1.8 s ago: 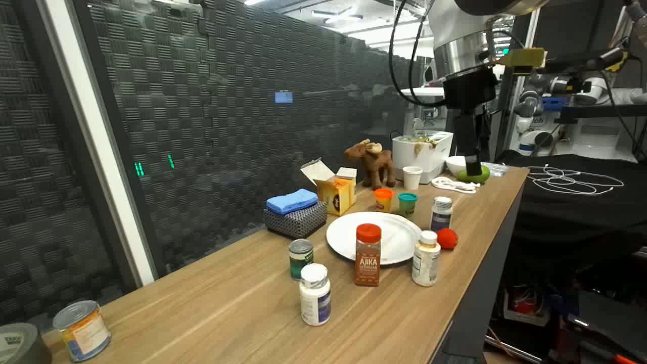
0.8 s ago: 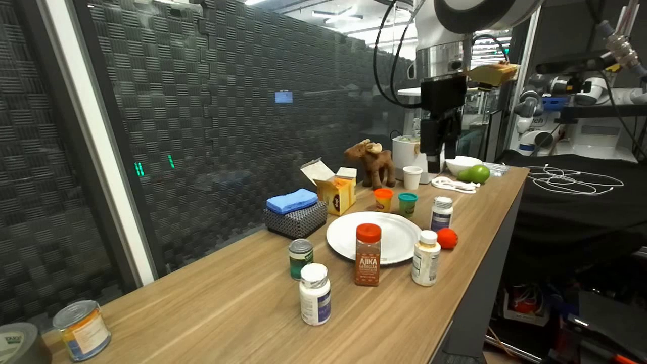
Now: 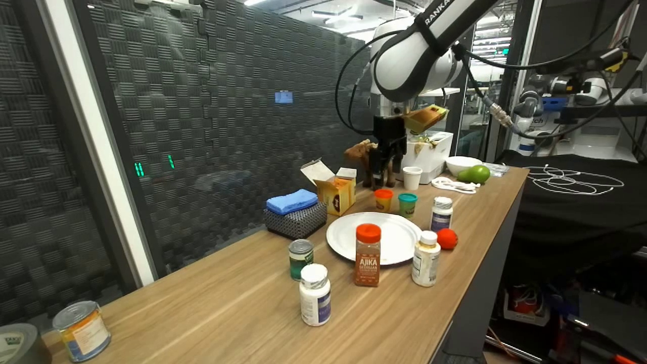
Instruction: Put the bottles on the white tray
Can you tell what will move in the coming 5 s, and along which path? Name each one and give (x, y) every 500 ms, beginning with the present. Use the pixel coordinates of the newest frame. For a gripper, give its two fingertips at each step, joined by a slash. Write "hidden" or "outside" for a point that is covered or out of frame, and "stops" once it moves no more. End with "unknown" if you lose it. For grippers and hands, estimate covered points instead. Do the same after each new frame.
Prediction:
yellow tub with orange lid: (383, 200) (383, 200) (384, 200) (385, 199) (382, 190) (369, 190) (360, 212) (355, 221) stops
gripper: (396, 173)/(381, 186) (395, 179)/(381, 193) (394, 187)/(380, 201) (392, 190)/(384, 198) (392, 185)/(384, 193) (374, 174)/(366, 183) (367, 203)/(359, 214) (359, 209)/(350, 220) (364, 197)/(347, 214) (391, 166)/(372, 179) (408, 180)/(391, 193)

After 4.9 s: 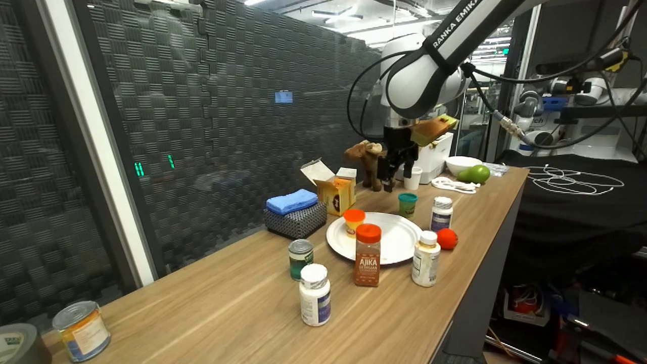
green tub with teal lid: (407, 203) (409, 203) (411, 202) (409, 196) (407, 190) (392, 199) (376, 207) (375, 211) (376, 214) stops
gripper: (407, 178)/(389, 191) (417, 188)/(399, 201) (414, 195)/(403, 203) (416, 191)/(407, 199) (407, 182)/(399, 191) (384, 194)/(378, 204) (372, 197)/(366, 207) (373, 204)/(368, 214) (374, 202)/(369, 213) (376, 196)/(368, 213) (398, 176)/(385, 189)

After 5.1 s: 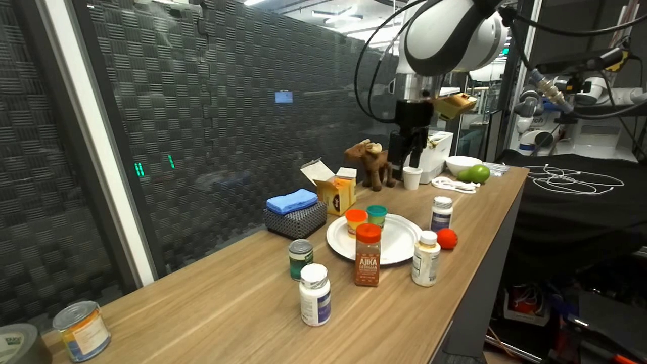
white bottle with dark blue label: (441, 215) (441, 215) (443, 211) (446, 206) (435, 204) (412, 203) (401, 207) (395, 211) (389, 216) stops
gripper: (412, 169)/(397, 180) (454, 180)/(428, 189) (463, 201)/(431, 211) (458, 203)/(441, 207) (453, 179)/(436, 183) (423, 187)/(407, 190) (410, 202)/(395, 206) (403, 209)/(389, 213) (404, 205)/(385, 211) (428, 186)/(399, 194) (456, 202)/(427, 211)

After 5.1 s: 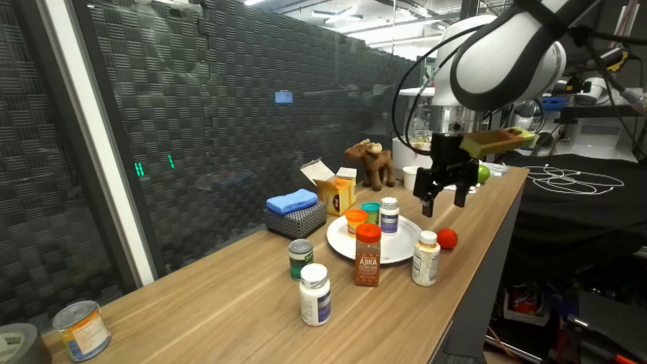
red toy strawberry: (446, 239) (446, 239) (447, 238) (448, 234) (433, 217) (417, 221) (410, 227) (407, 230) (406, 229) (399, 234) (400, 235)
gripper: (458, 206)/(429, 216) (459, 227)/(431, 239) (460, 236)/(437, 246) (457, 237)/(442, 243) (436, 216)/(421, 221) (413, 221)/(399, 226) (420, 232)/(405, 237) (414, 233)/(399, 238) (414, 230)/(400, 236) (421, 222)/(396, 232) (426, 217)/(400, 228)

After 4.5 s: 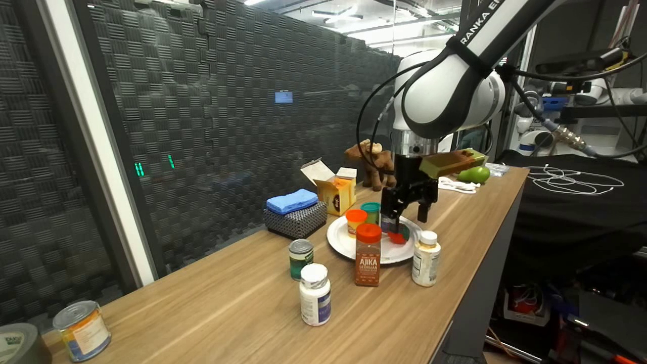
white bottle with pale yellow label: (426, 259) (426, 259) (426, 259) (426, 259) (426, 259) (426, 259) (425, 257) (425, 255) (409, 242) (390, 225) (375, 215)
gripper: (421, 222)/(396, 233) (425, 218)/(398, 228) (449, 187)/(420, 197) (444, 187)/(414, 197) (443, 212)/(414, 225) (441, 223)/(413, 239) (434, 234)/(419, 243) (429, 235)/(420, 240) (421, 207)/(412, 212) (390, 186)/(381, 191) (380, 196)/(371, 201)

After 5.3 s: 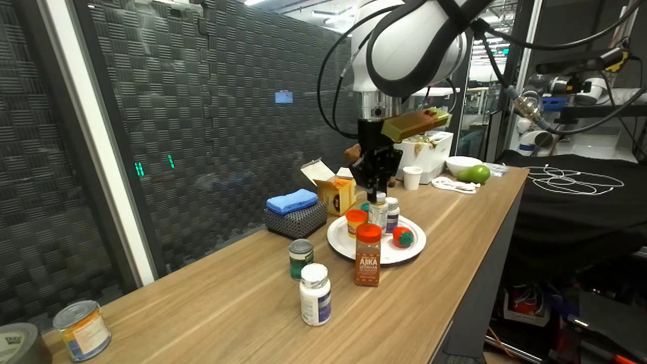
red Ajika spice bottle: (368, 255) (368, 255) (368, 255) (368, 255) (368, 255) (368, 255) (368, 255) (368, 246) (368, 236) (370, 228) (379, 228)
gripper: (382, 197)/(373, 201) (383, 202)/(374, 206) (381, 202)/(370, 207) (386, 180)/(358, 190) (383, 176)/(350, 184) (390, 203)/(355, 213) (388, 217)/(354, 229) (381, 229)/(351, 241) (375, 234)/(358, 242) (381, 202)/(363, 207) (398, 203)/(381, 207)

